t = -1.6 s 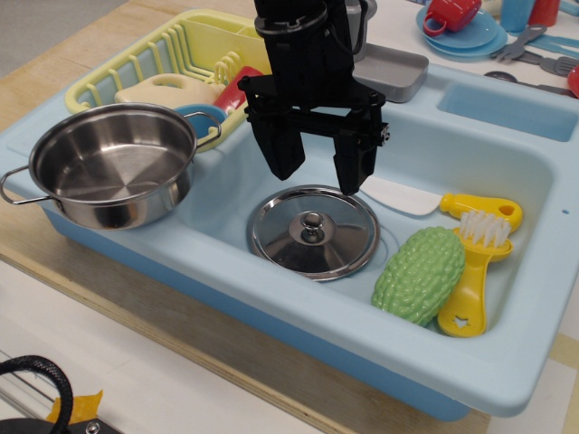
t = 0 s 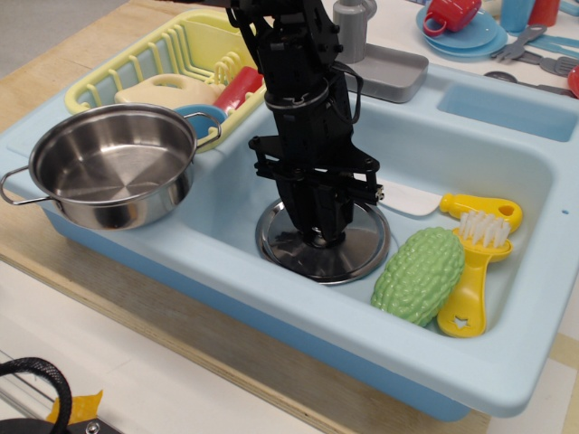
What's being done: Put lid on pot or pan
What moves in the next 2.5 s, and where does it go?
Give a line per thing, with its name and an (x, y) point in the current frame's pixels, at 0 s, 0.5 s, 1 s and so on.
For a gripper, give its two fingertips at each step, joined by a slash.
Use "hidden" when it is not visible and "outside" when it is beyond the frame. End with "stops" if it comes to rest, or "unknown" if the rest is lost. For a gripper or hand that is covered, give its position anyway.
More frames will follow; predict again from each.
steel pot lid: (323, 235) (330, 200) (332, 132) (245, 89) (137, 93) (111, 124)
black robot gripper: (310, 233)/(329, 239) (317, 200)/(337, 205) (317, 133)/(340, 137) (230, 88)/(255, 91) (123, 92)/(147, 94) (98, 121)/(123, 124)

